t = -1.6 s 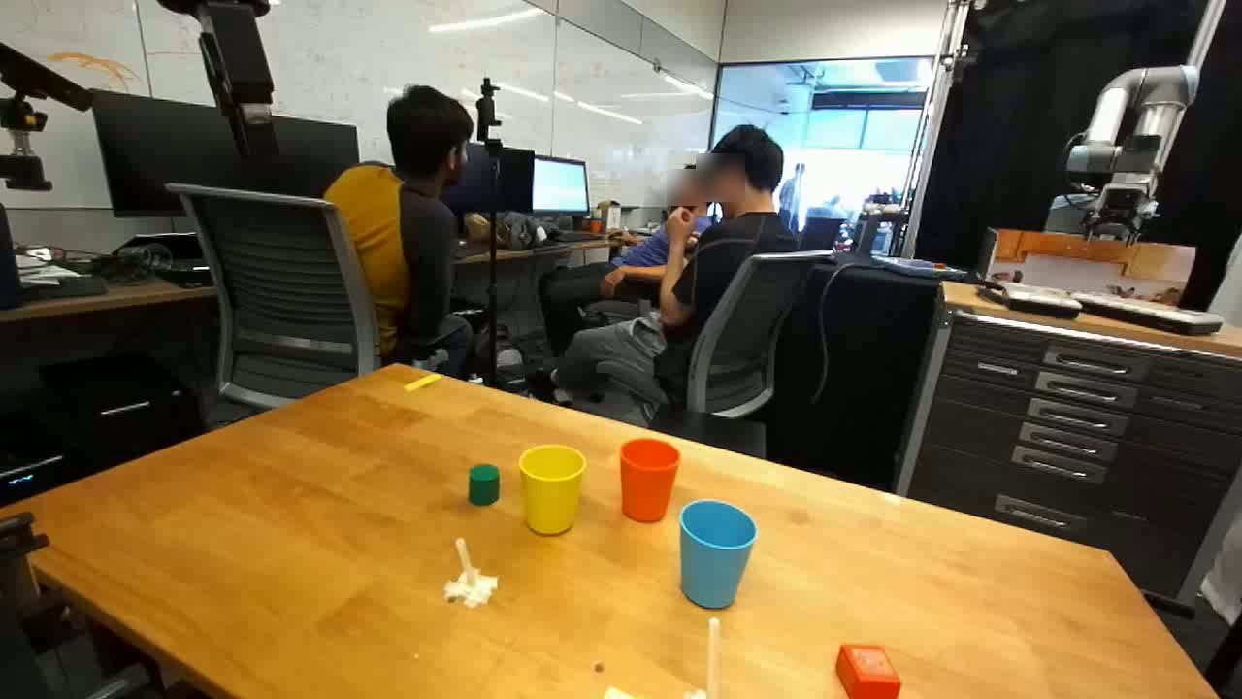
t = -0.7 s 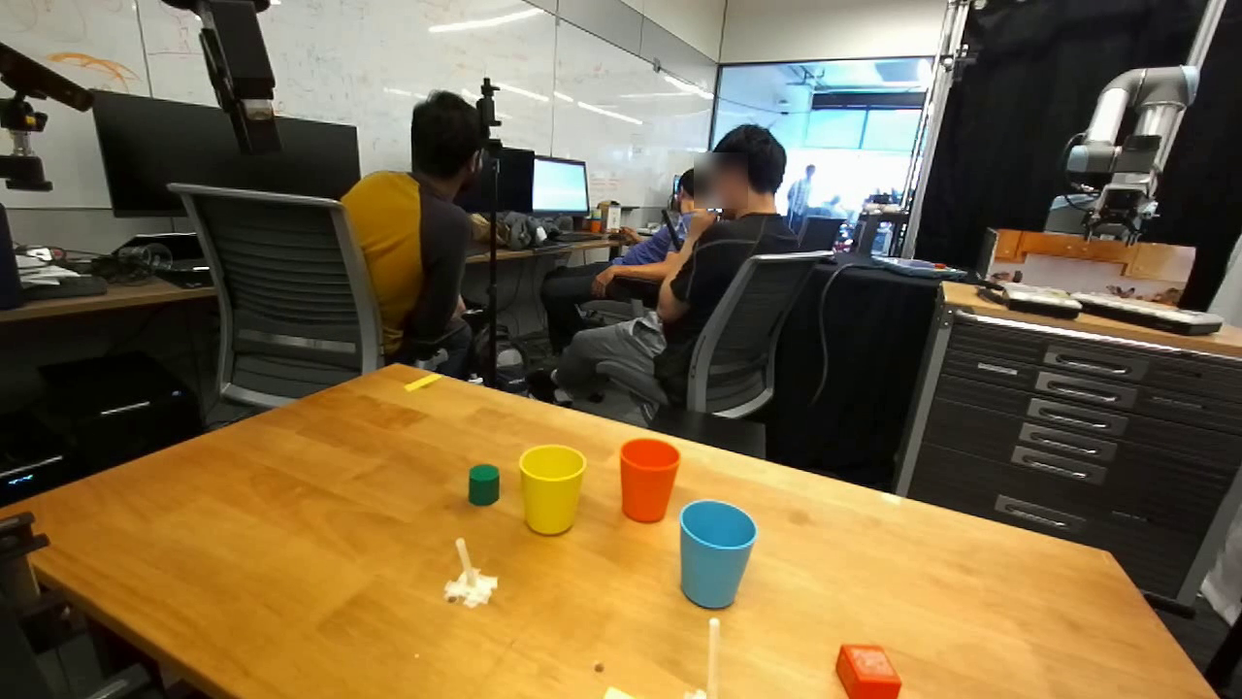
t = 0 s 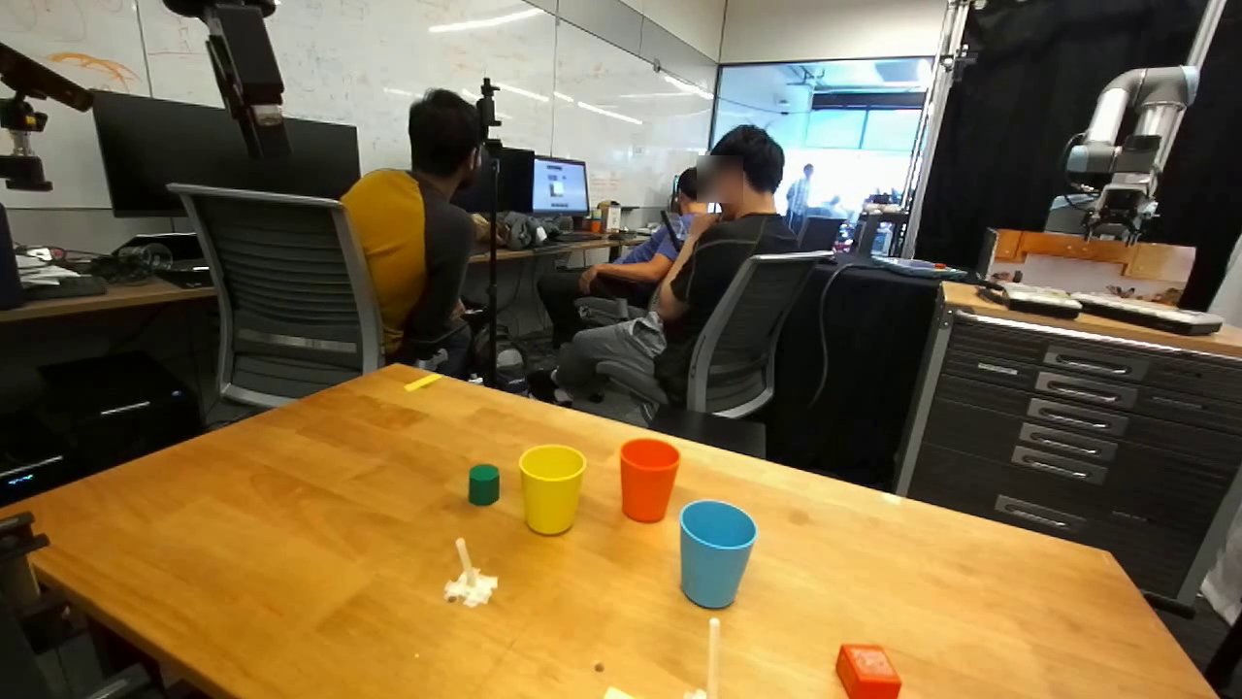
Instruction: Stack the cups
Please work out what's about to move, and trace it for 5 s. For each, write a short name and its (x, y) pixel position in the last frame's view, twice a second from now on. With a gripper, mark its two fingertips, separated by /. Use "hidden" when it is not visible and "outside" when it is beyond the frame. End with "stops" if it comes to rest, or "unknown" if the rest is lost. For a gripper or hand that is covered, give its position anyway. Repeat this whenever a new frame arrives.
gripper: (282, 155)/(266, 160) (381, 165)/(369, 163) (484, 197)/(476, 189) (550, 253)/(541, 237) (562, 326)/(556, 303) (567, 374)/(562, 347) (569, 420)/(562, 388) (578, 464)/(566, 429) (572, 485)/(554, 450) (575, 498)/(557, 462) (581, 505)/(564, 470)

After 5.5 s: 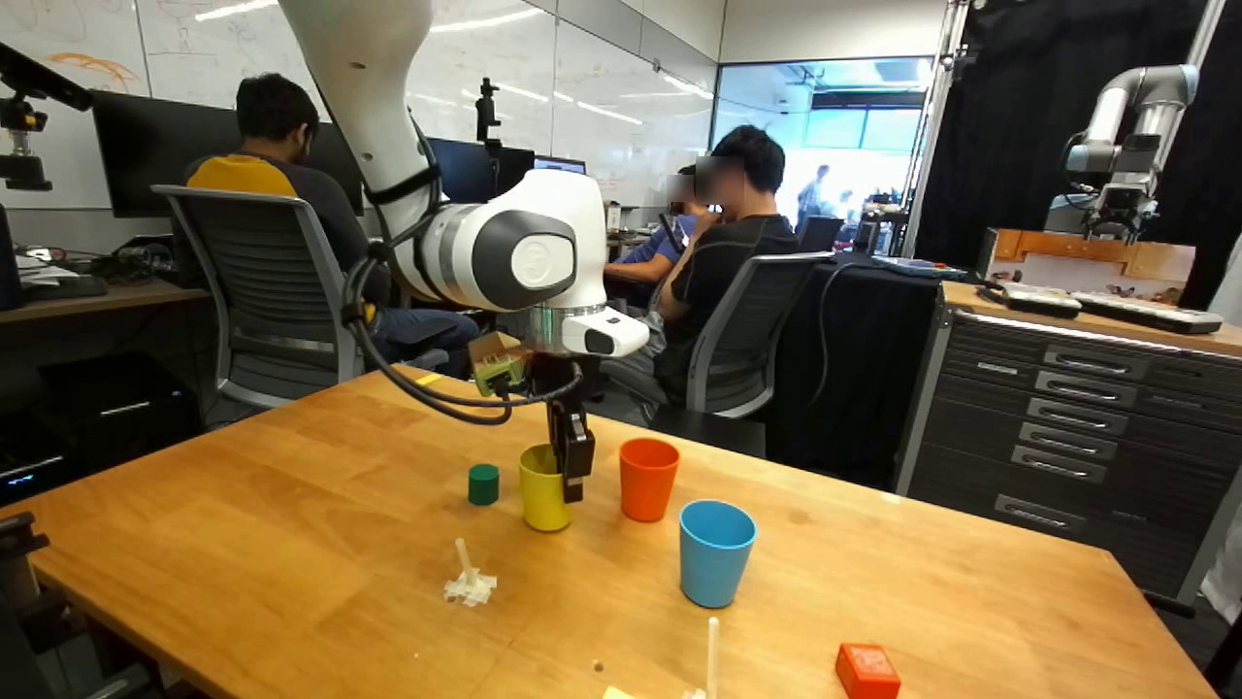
yellow cup: (551, 485) (569, 473) (583, 459) (585, 415) (594, 359) (629, 331) (662, 351) (668, 384) (668, 406) (673, 417) (665, 410)
gripper: (574, 500)/(566, 484) (577, 486)/(576, 483) (599, 475)/(597, 472) (588, 428)/(587, 426) (605, 366)/(604, 364) (638, 336)/(637, 334) (676, 359)/(675, 357) (676, 402)/(675, 399) (684, 413)/(682, 411) (684, 431)/(683, 428) (674, 424)/(673, 422)

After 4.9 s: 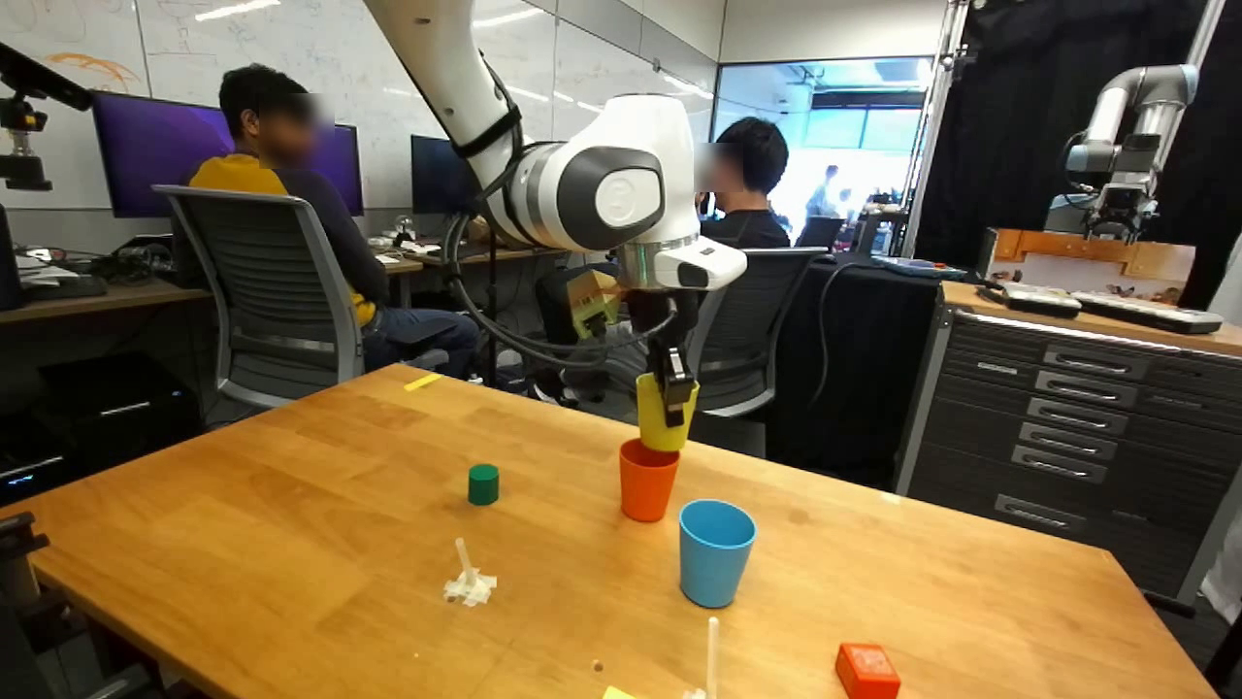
yellow cup: (666, 410) (658, 412) (650, 413) (644, 417) (661, 421) (665, 418) (664, 416) (661, 422) (658, 429) (656, 438) (662, 459)
gripper: (676, 425)/(674, 423) (667, 423)/(666, 421) (659, 426)/(658, 424) (644, 425)/(643, 423) (669, 432)/(668, 430) (676, 431)/(675, 429) (674, 427)/(672, 425) (677, 436)/(676, 433) (674, 436)/(673, 434) (665, 453)/(663, 451) (675, 472)/(673, 469)

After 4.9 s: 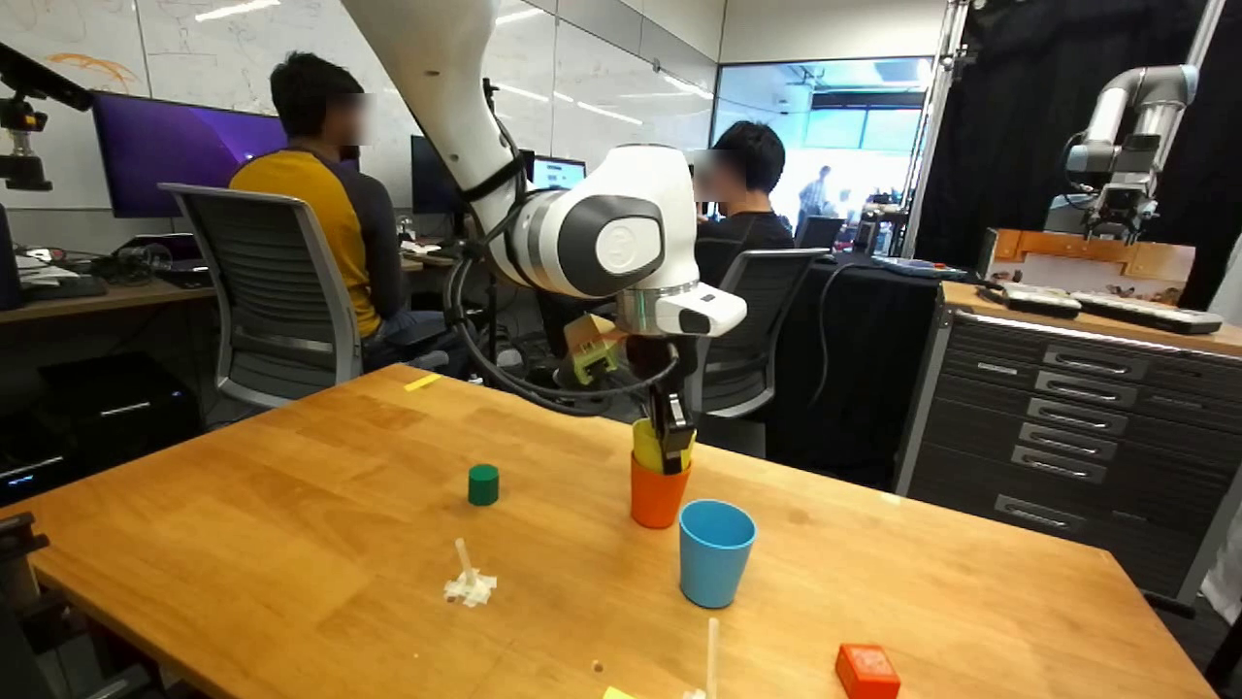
gripper: (673, 472)/(671, 469) (682, 474)/(676, 464) (687, 476)/(669, 445) (684, 433)/(662, 401) (698, 379)/(675, 348) (699, 385)/(678, 348) (703, 439)/(686, 392) (738, 477)/(722, 419) (737, 502)/(725, 440) (741, 538)/(732, 472) (740, 570)/(730, 505)

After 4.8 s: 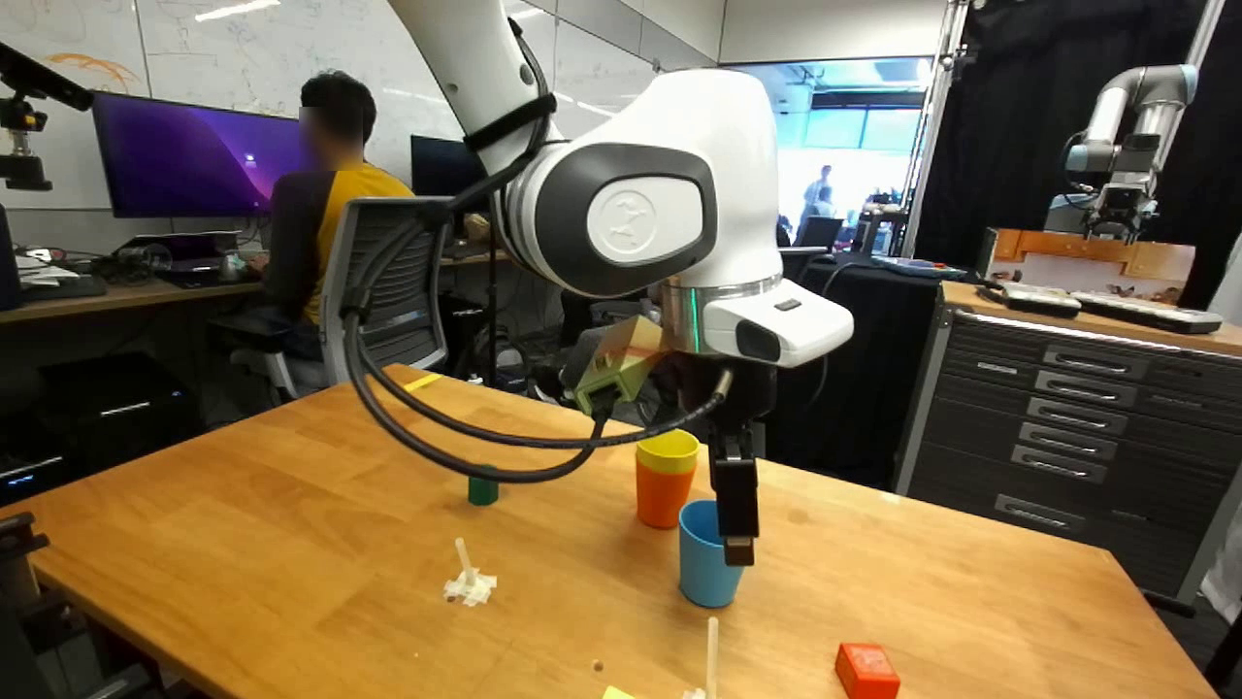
blue cup: (716, 553) (716, 553) (716, 553) (716, 553) (716, 553) (715, 552) (712, 529) (708, 495) (705, 461) (677, 373) (669, 366)
gripper: (742, 560)/(732, 494) (736, 580)/(726, 516) (733, 589)/(722, 527) (724, 590)/(713, 531) (717, 590)/(709, 547) (716, 575)/(714, 566) (721, 558)/(720, 554) (729, 538)/(728, 535) (718, 474)/(717, 471) (684, 376)/(683, 374) (676, 355)/(675, 353)

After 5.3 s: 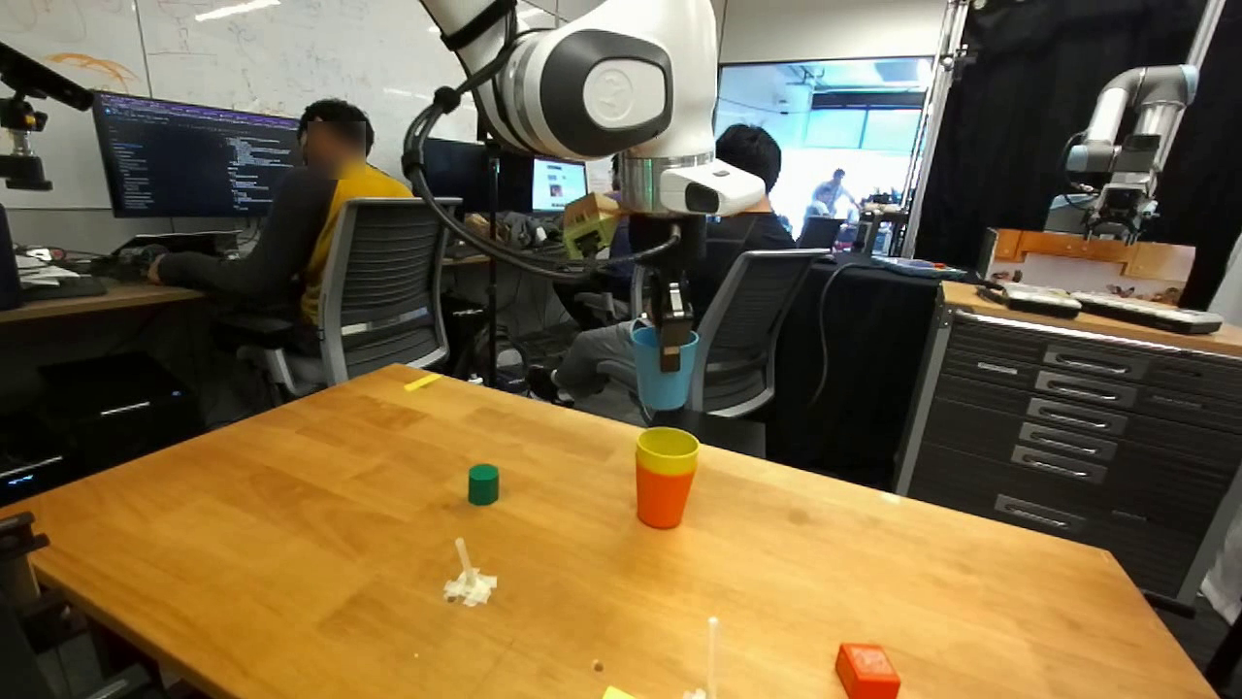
blue cup: (664, 365) (672, 389) (687, 406) (672, 413) (665, 418) (671, 432) (673, 454) stops
gripper: (671, 370)/(670, 368) (681, 393)/(680, 391) (694, 411)/(693, 409) (673, 420)/(672, 418) (669, 423)/(668, 421) (678, 438)/(677, 436) (678, 469)/(678, 467) (679, 469)/(678, 466) (678, 476)/(671, 447) (675, 436)/(659, 397) (581, 397)/(554, 366)

